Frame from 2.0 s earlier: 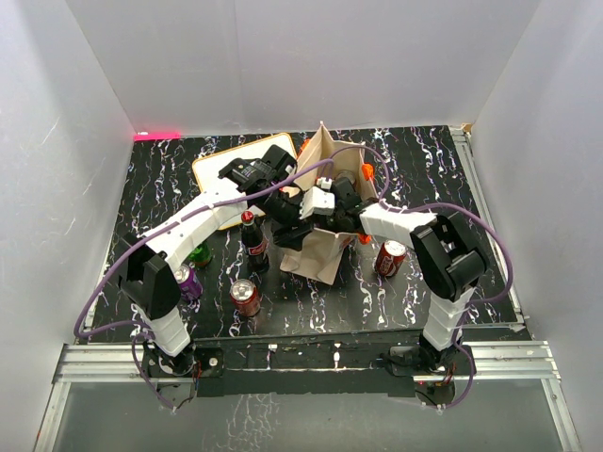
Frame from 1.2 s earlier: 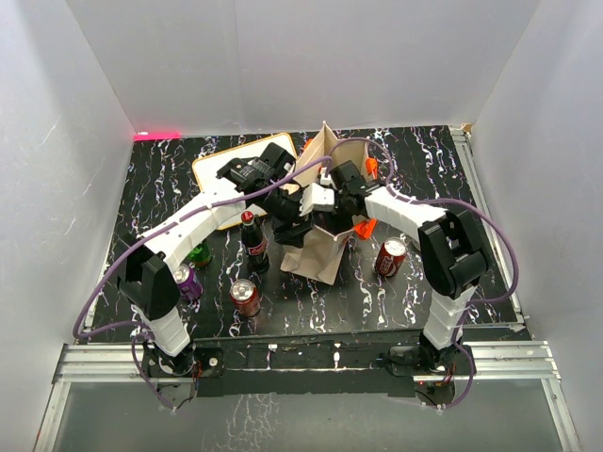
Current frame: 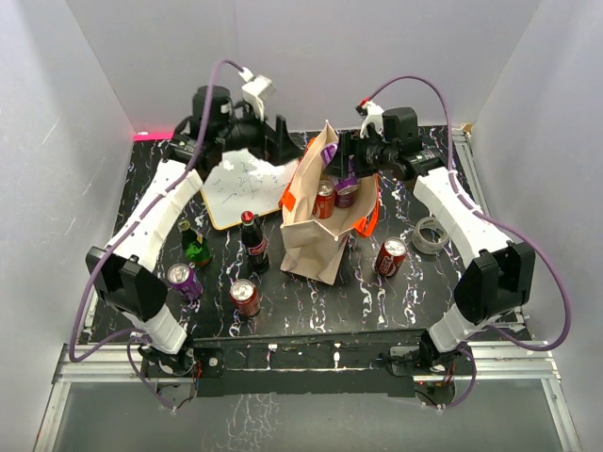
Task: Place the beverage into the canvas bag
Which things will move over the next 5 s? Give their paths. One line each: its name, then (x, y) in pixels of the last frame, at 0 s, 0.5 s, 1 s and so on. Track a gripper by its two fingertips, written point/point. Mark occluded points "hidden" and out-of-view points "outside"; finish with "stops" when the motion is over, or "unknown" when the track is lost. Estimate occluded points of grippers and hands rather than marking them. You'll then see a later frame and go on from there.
purple soda can: (337, 164) (333, 147) (310, 151) (313, 140) (310, 131) (306, 122) (304, 117) (304, 117) (304, 116) (311, 118) (337, 135)
robot's left gripper: (283, 139)/(305, 153) (299, 127)/(317, 125) (305, 131)/(318, 126) (306, 139)/(316, 135) (307, 136)/(316, 132) (298, 115)/(307, 107) (296, 119)/(303, 108) (296, 117)/(302, 106) (296, 116)/(302, 105) (297, 119)/(304, 108) (295, 137)/(305, 129)
robot's right gripper: (325, 170)/(344, 167) (320, 158)/(337, 145) (299, 162)/(315, 143) (299, 153)/(316, 134) (300, 151)/(317, 132) (301, 138)/(327, 120) (298, 139)/(323, 121) (301, 142)/(320, 129) (301, 140)/(321, 126) (306, 140)/(325, 127) (340, 135)/(361, 123)

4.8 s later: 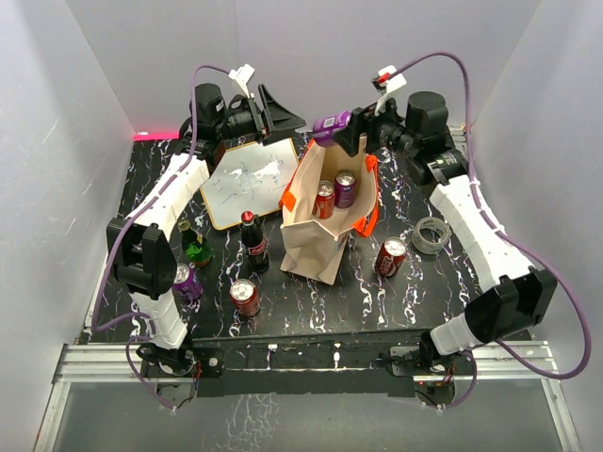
beige canvas bag: (327, 208) (327, 207) (327, 207) (327, 207) (328, 206) (331, 204) (333, 203) (335, 201) stops
purple soda can: (334, 127) (342, 147) (344, 170) (340, 190) (340, 199) (342, 204) (343, 209) (344, 209) (345, 206) stops
robot's left gripper: (296, 133)/(306, 122) (294, 139)/(311, 138) (300, 159)/(314, 165) (299, 165)/(310, 169) (306, 173)/(307, 173) (309, 172)/(310, 173) (310, 171)/(311, 171) stops
robot's right gripper: (333, 134)/(354, 123) (343, 148)/(364, 134) (345, 172)/(364, 156) (340, 191)/(354, 173) (338, 205)/(349, 186) (340, 210)/(352, 193) (341, 207)/(353, 191) (340, 205)/(353, 189) (339, 205)/(354, 186) (338, 198)/(354, 179) (337, 196)/(353, 177)

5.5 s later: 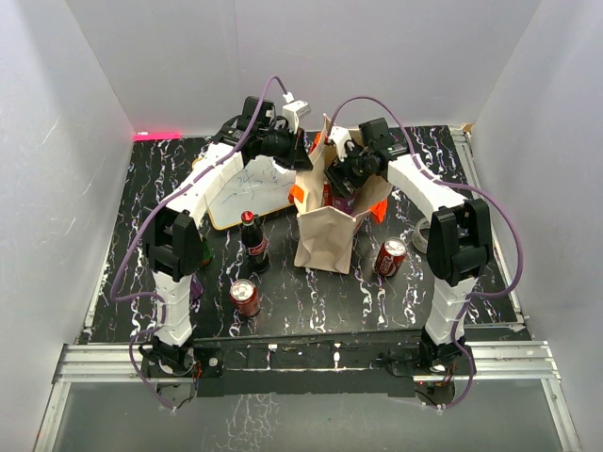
red cola can: (390, 258) (390, 258) (390, 258) (390, 258) (390, 258) (390, 258) (390, 258) (390, 258) (391, 259) (394, 244) (393, 200)
robot's right gripper: (333, 194)/(349, 175) (331, 192)/(346, 173) (331, 175)/(348, 156) (371, 173)/(399, 149) (383, 247)/(410, 228) (381, 254)/(407, 237) (383, 258)/(406, 239) (379, 254)/(400, 236) (384, 256)/(401, 240) (388, 255)/(406, 240) (399, 191)/(422, 173)

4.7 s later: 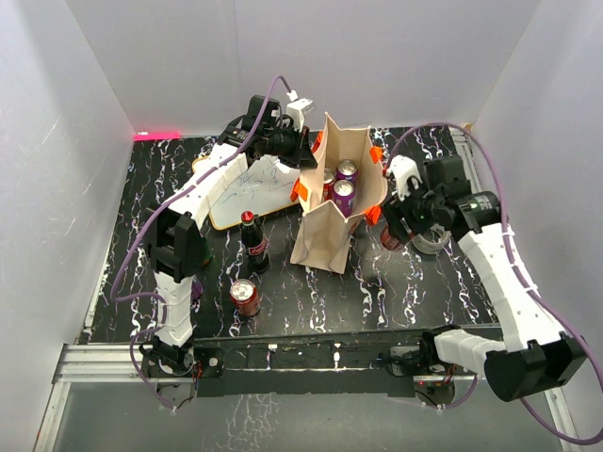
red cola can: (396, 232) (390, 173) (351, 169) (332, 182) (324, 195) (326, 202) hidden hidden hidden hidden (323, 202)
robot's left gripper: (318, 165)/(318, 166) (318, 165)/(319, 166) (316, 165)/(317, 166) (312, 168)/(316, 170) (308, 170)/(309, 171) stops
robot's right gripper: (392, 230)/(412, 214) (390, 170)/(415, 153) (348, 163)/(367, 149) (329, 180)/(345, 165) (319, 187)/(333, 171) (319, 197)/(332, 181) (316, 203)/(329, 188) (314, 201)/(327, 186) (313, 204)/(325, 188) (312, 207)/(326, 189) (307, 198)/(324, 177)

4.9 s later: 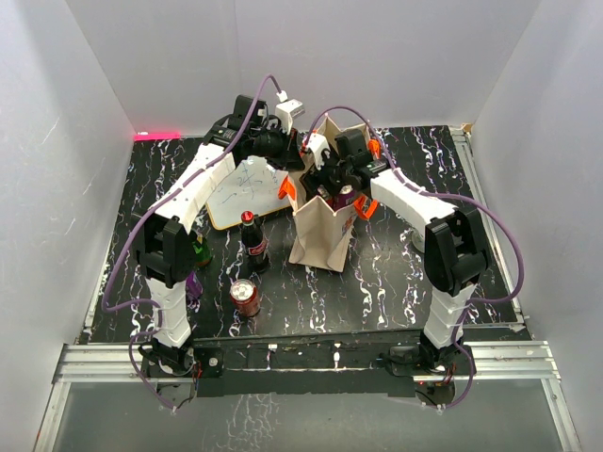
red soda can: (245, 298) (245, 298) (245, 298) (245, 298) (245, 298) (245, 298) (245, 298) (246, 298) (262, 269) (288, 216) (314, 182)
robot's left gripper: (305, 167)/(306, 167) (303, 162)/(309, 166) (289, 141)/(309, 155) (238, 173)/(259, 201) (223, 251)/(231, 282) (228, 276)/(228, 309) (244, 278)/(241, 309) (248, 285)/(246, 308) (260, 262)/(258, 285) (282, 200)/(281, 227) (312, 156)/(320, 178)
robot's right gripper: (307, 199)/(323, 178) (311, 181)/(331, 159) (308, 162)/(328, 139) (304, 162)/(326, 142) (307, 157)/(333, 140) (311, 154)/(337, 137) (314, 151)/(340, 134) (315, 152)/(342, 134) (320, 152)/(347, 135) (360, 137)/(393, 125) (364, 178)/(392, 169)

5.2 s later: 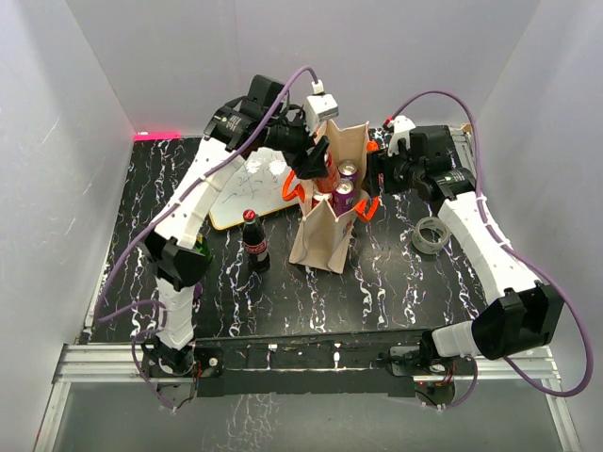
red soda can: (325, 173) (333, 188) (333, 198) (339, 202) (342, 202) (344, 196) (344, 196) (343, 204) (342, 208) stops
robot's left gripper: (319, 155)/(329, 174) (332, 174)/(338, 193) (331, 188)/(333, 207) (339, 193)/(340, 212) (344, 192)/(343, 212) (346, 177)/(347, 199) (345, 177)/(348, 199) (342, 197)/(344, 216) (338, 202)/(342, 219) stops
robot's right gripper: (363, 185)/(386, 179) (364, 193)/(375, 190) (367, 207)/(377, 204) (366, 207)/(375, 203) (367, 207)/(376, 203) (371, 204)/(380, 201) (368, 201)/(377, 199) stops

